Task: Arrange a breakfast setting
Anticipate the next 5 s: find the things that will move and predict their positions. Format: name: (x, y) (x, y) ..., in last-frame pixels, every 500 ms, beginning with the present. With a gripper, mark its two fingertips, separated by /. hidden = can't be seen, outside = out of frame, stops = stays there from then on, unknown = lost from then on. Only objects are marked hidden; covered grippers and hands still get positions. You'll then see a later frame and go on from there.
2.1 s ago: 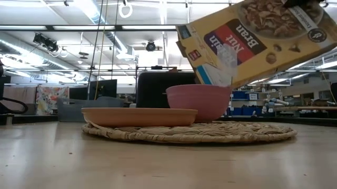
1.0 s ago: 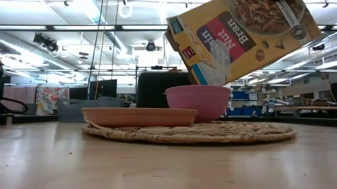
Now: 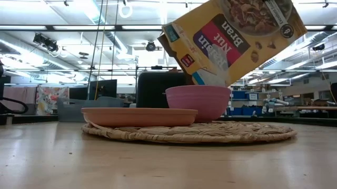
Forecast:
yellow cereal box: (233, 33) (240, 34) (250, 26) (255, 21) (257, 12) (271, 4) (291, 2) hidden hidden hidden hidden
robot's right gripper: outside/(250, 8) outside/(255, 6) outside/(265, 2) outside/(273, 1) outside outside outside outside outside outside outside

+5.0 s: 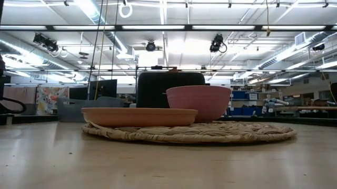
yellow cereal box: hidden (194, 2) (215, 18) (236, 35) (251, 51) (258, 66) (264, 76) (267, 76) (270, 76) stops
robot's left gripper: outside outside outside outside outside outside outside outside outside (163, 6)/outside (175, 61)/(179, 57)
robot's right gripper: outside outside outside outside/(221, 1) (240, 50)/(242, 50) (253, 69)/(257, 68) (252, 67)/(263, 67) (264, 54)/(277, 55) (268, 24)/(280, 27) outside outside

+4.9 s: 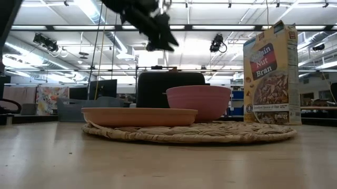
slice of bread: (166, 78) (166, 78) (166, 78) (161, 39) (130, 2) (133, 34) (137, 67) (138, 89) (137, 99) hidden hidden
robot's left gripper: (175, 52)/(178, 47) (176, 75)/(179, 71) (175, 73)/(176, 73) (166, 26)/(166, 26) outside outside (146, 52)/(147, 49) (154, 81)/(155, 77) (149, 92)/(153, 83) (148, 78)/(155, 64) (103, 39)/(111, 18)

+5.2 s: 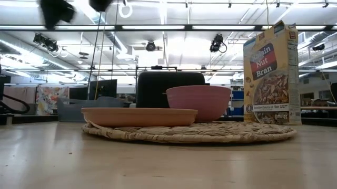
red apple: hidden hidden hidden hidden hidden hidden hidden hidden hidden (4, 22) (116, 74)
robot's left gripper: (46, 30)/(51, 4) outside outside outside outside outside outside outside outside outside (115, 84)/(129, 81)

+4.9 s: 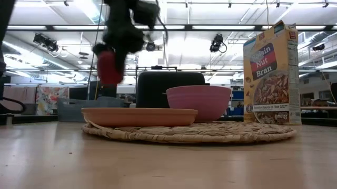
red apple: (110, 68) (137, 98) (144, 99) (141, 98) (140, 99) (140, 100) (143, 100) (148, 99) (144, 96) (144, 98) (146, 100)
robot's left gripper: (106, 75)/(119, 71) (131, 105)/(149, 103) (137, 107)/(157, 104) (131, 106)/(152, 104) (132, 106)/(152, 104) (128, 105)/(150, 103) (134, 103)/(155, 102) (139, 101)/(159, 102) (135, 99)/(156, 102) (135, 98)/(159, 94) (134, 102)/(157, 101)

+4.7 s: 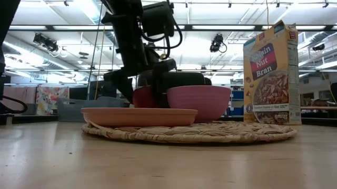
robot's left gripper: (135, 104)/(159, 102) (134, 102)/(156, 101) (132, 105)/(155, 105) (132, 106)/(154, 106) (131, 106)/(154, 106) (130, 107)/(154, 106) (128, 107)/(152, 106) (110, 65)/(129, 49) (103, 4)/outside outside outside

